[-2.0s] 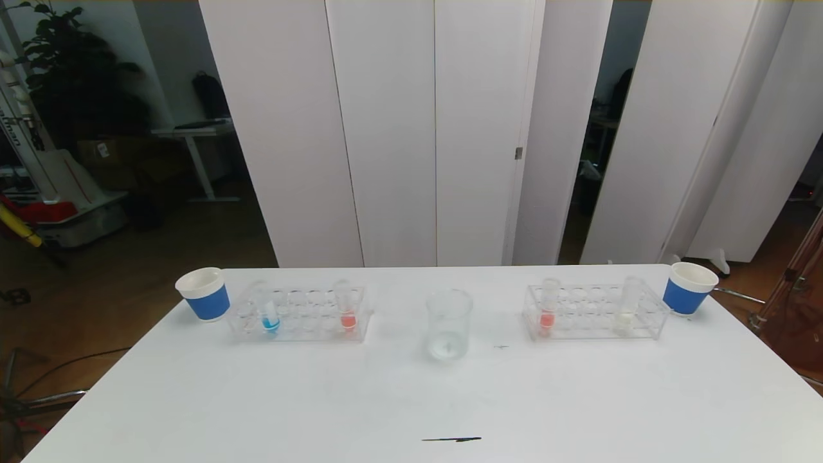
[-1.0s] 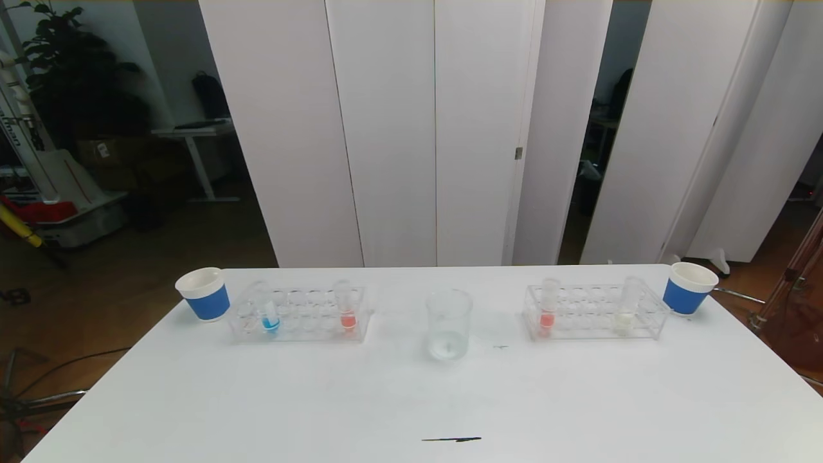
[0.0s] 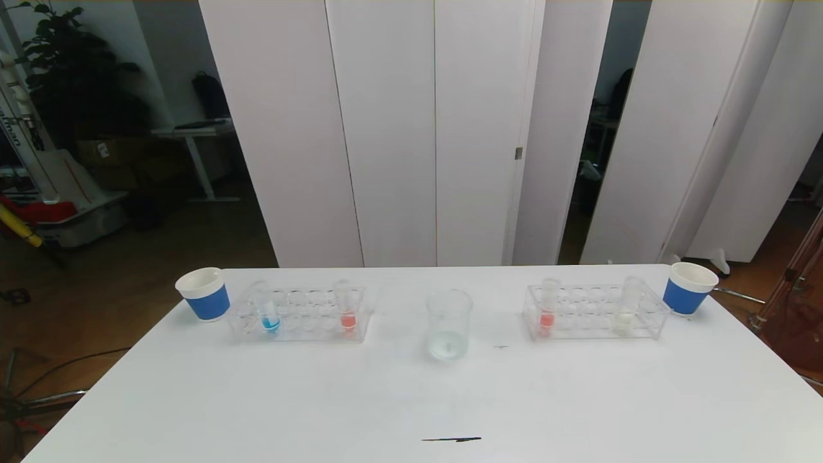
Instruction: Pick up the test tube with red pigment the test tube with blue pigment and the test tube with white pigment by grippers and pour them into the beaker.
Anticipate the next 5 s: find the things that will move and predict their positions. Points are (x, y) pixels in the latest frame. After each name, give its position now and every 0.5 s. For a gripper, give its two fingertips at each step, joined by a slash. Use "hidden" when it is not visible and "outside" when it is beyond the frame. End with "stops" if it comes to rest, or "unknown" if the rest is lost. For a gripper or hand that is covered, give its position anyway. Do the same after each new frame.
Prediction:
right gripper: outside outside outside (788, 238)/(822, 235) (654, 260)/(700, 256) (584, 304)/(639, 293) (552, 314)/(607, 301) (533, 306)/(585, 293) (521, 301)/(571, 288) (514, 299)/(564, 286) (533, 289)/(553, 286)

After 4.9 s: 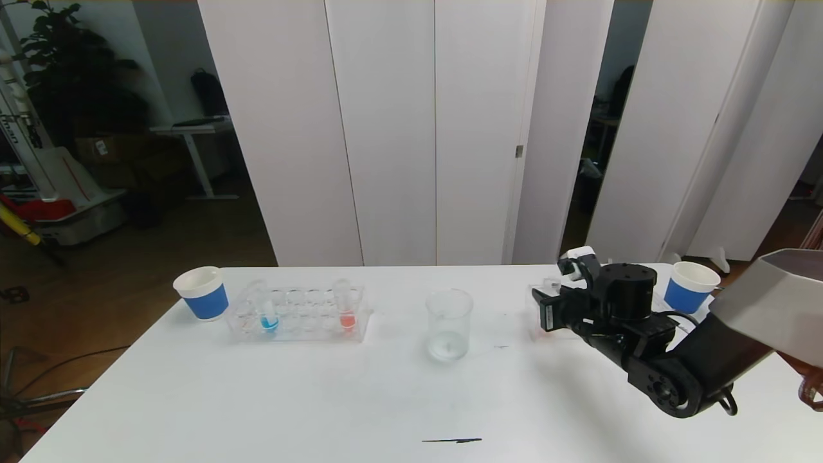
test tube with red pigment: (548, 307) (548, 307) (549, 305) (548, 284) (544, 243) (526, 219) (501, 211) (481, 209) (474, 216) (471, 223) (468, 230)
right gripper: (532, 289)/(553, 286) (535, 289)/(554, 285) (536, 287)/(556, 283) (536, 267)/(558, 264) (531, 226)/(553, 223) (512, 204)/(534, 199) (484, 200)/(506, 190) (461, 203)/(482, 188) (453, 220)/(467, 198) (455, 231)/(461, 208) (454, 239)/(457, 218)

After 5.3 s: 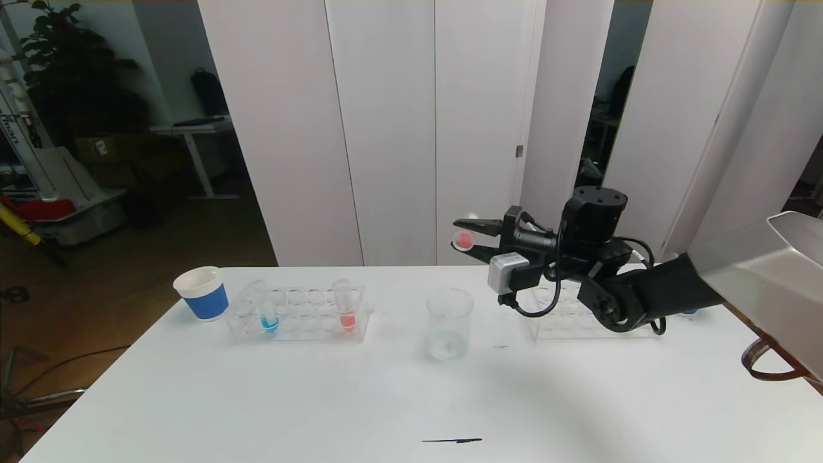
test tube with red pigment: (465, 233) (465, 232) (465, 231) (465, 229) (464, 219) (473, 213) (517, 204) (565, 195) (630, 184) (748, 167) (769, 181)
right gripper: (451, 243)/(453, 223) (451, 244)/(452, 224) (451, 245)/(452, 225) (451, 245)/(451, 226) (450, 234)/(450, 216) (459, 224)/(459, 206) (503, 205)/(510, 193) (549, 185)/(565, 180) (616, 165)/(637, 166) (735, 148)/(756, 151) (760, 162)/(780, 167)

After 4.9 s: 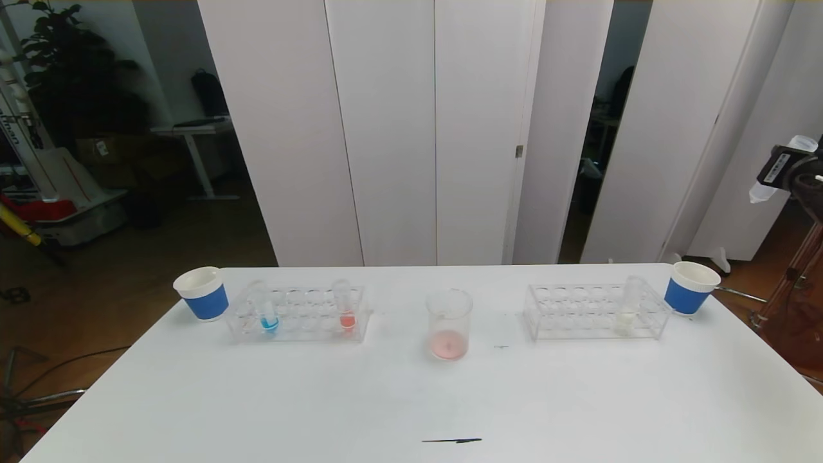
test tube with red pigment: (783, 168) (732, 216) (700, 261) (696, 271) (698, 274) stops
right gripper: (773, 149)/(793, 154) (724, 199)/(743, 202) (691, 244)/(709, 247) (682, 253)/(701, 255) (673, 248)/(711, 251) (693, 216)/(737, 220) (741, 168)/(795, 170) outside outside outside outside

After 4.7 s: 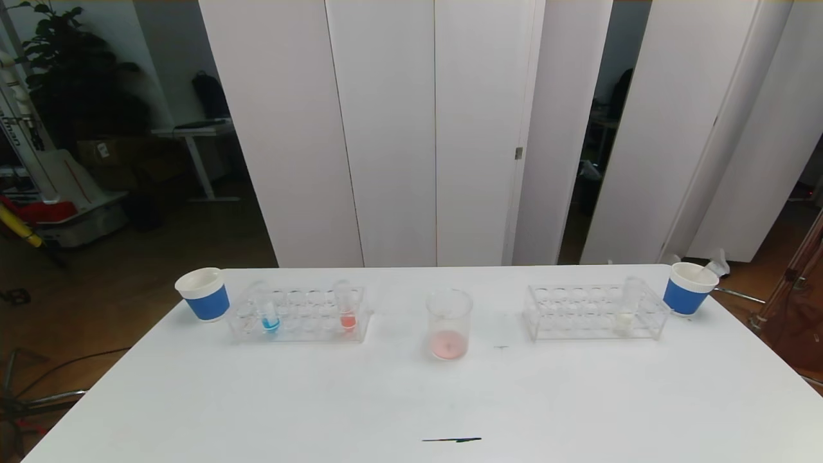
left gripper: outside outside outside outside outside outside outside outside (118, 277)/(210, 277) (172, 299)/(249, 300) (212, 307)/(278, 308)

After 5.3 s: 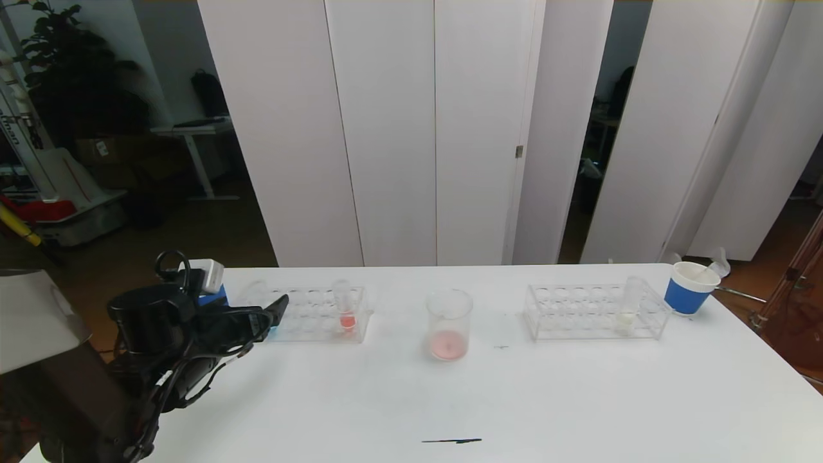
test tube with blue pigment: (265, 309) (265, 309) (265, 309) (265, 309) (264, 309) (262, 307) (267, 292) (282, 261) (297, 230) (372, 218) (411, 232)
left gripper: (225, 298)/(287, 297) (226, 296)/(285, 295) (227, 294)/(284, 292) (232, 291)/(281, 290) (247, 290)/(275, 289) (249, 287)/(272, 285) (254, 272)/(279, 271) (269, 238)/(298, 239) (284, 203)/(316, 208) (366, 191)/(396, 205) (411, 206)/(435, 229)

